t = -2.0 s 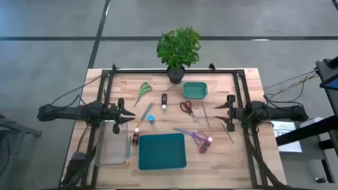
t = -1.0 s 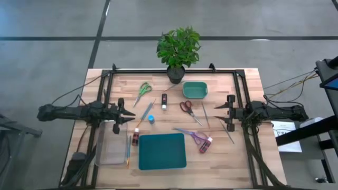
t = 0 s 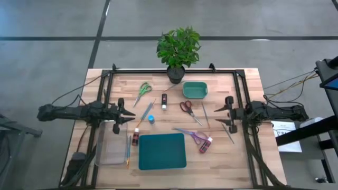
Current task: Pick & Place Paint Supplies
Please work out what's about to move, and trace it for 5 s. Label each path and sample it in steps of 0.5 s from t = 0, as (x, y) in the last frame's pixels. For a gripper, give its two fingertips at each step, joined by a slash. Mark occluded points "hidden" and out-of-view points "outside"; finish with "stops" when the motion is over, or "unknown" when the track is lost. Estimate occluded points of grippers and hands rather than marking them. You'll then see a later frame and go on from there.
robot's left gripper: (136, 116)/(135, 119) (136, 114)/(135, 117) (134, 111)/(133, 112) (132, 103)/(130, 104) (127, 97)/(125, 98) (120, 82)/(120, 85) (131, 78)/(134, 87) (135, 91)/(136, 101) (140, 92)/(139, 102) stops
robot's right gripper: (215, 120)/(214, 112) (231, 109)/(226, 104) (253, 101)/(248, 94) (258, 99)/(252, 92) (258, 91)/(252, 85) (232, 87)/(230, 83) (223, 104)/(226, 101) (218, 118)/(222, 114) (222, 121)/(228, 117) (217, 122)/(222, 119) (218, 121)/(223, 117)

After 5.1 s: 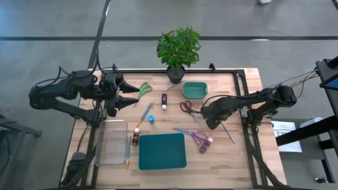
thin blue paintbrush: (227, 131) (227, 131) (227, 131) (227, 131) (227, 131) (226, 132) (225, 132) (222, 132) (208, 125) (193, 118) (179, 113)
robot's left gripper: (140, 90)/(139, 100) (140, 90)/(139, 100) (140, 89)/(139, 99) (140, 89)/(139, 99) (140, 89)/(139, 99) (140, 89)/(139, 99) (140, 89)/(139, 99) (141, 89)/(139, 99) (145, 93)/(144, 102) (165, 102)/(166, 111) (172, 105)/(173, 114)
robot's right gripper: (218, 121)/(223, 117) (216, 121)/(221, 117) (215, 123)/(220, 119) (215, 123)/(220, 120) (215, 123)/(220, 120) (217, 123)/(219, 121) (218, 122)/(218, 122) (216, 120)/(216, 120) (204, 112)/(204, 112) (194, 103)/(194, 103) (177, 99)/(177, 99)

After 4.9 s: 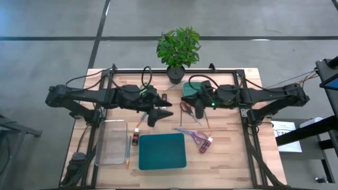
thin blue paintbrush: (181, 113) (169, 112) (172, 112) (172, 113) (172, 115) (173, 117) (173, 117) (172, 118) (167, 126) (153, 146) (154, 145)
robot's left gripper: (172, 105)/(173, 114) (172, 106)/(173, 114) (172, 110)/(172, 119) (172, 109)/(172, 117) (173, 111)/(173, 114) (173, 112)/(173, 113) (173, 111)/(173, 112) (172, 115)/(172, 115) (169, 123)/(169, 123) (154, 146)/(154, 147) (155, 142)/(155, 143)
robot's right gripper: (181, 99)/(181, 99) (169, 99)/(169, 99) (171, 99)/(171, 99) (171, 100)/(171, 100) (171, 101)/(171, 101) (171, 101)/(171, 101) (171, 101)/(171, 101) (170, 100)/(170, 100) (171, 99)/(172, 97) (177, 94)/(178, 90) (183, 90)/(184, 86)

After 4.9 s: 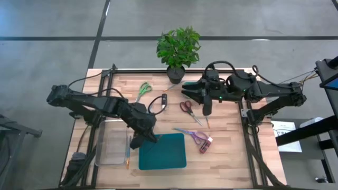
thin blue paintbrush: (154, 145) (153, 145) (155, 145) (158, 144) (160, 142) (159, 140) stops
robot's left gripper: (156, 142)/(156, 142) (154, 142)/(154, 143) (159, 144)/(159, 144) (162, 145)/(162, 145) (162, 144)/(161, 144) (162, 143)/(161, 145) (162, 141)/(161, 145) (152, 138)/(152, 142) (139, 130)/(141, 134) (133, 115)/(135, 118) (134, 119)/(136, 122)

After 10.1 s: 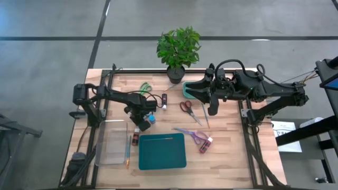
thick blue paintbrush: (144, 115) (145, 115) (145, 112) (145, 110) (145, 107) (148, 106) (155, 107) (158, 121) (161, 140) (160, 143) (159, 149)
thin blue paintbrush: (149, 109) (149, 109) (149, 107) (150, 105) (150, 103) stops
robot's left gripper: (137, 125)/(138, 125) (137, 124)/(137, 124) (137, 121)/(138, 121) (137, 119)/(137, 120) (136, 118)/(136, 118) (140, 112)/(140, 113) (147, 110)/(147, 110) (145, 130)/(146, 131) (146, 149)/(147, 149) (144, 151)/(144, 151) (143, 150)/(144, 153)

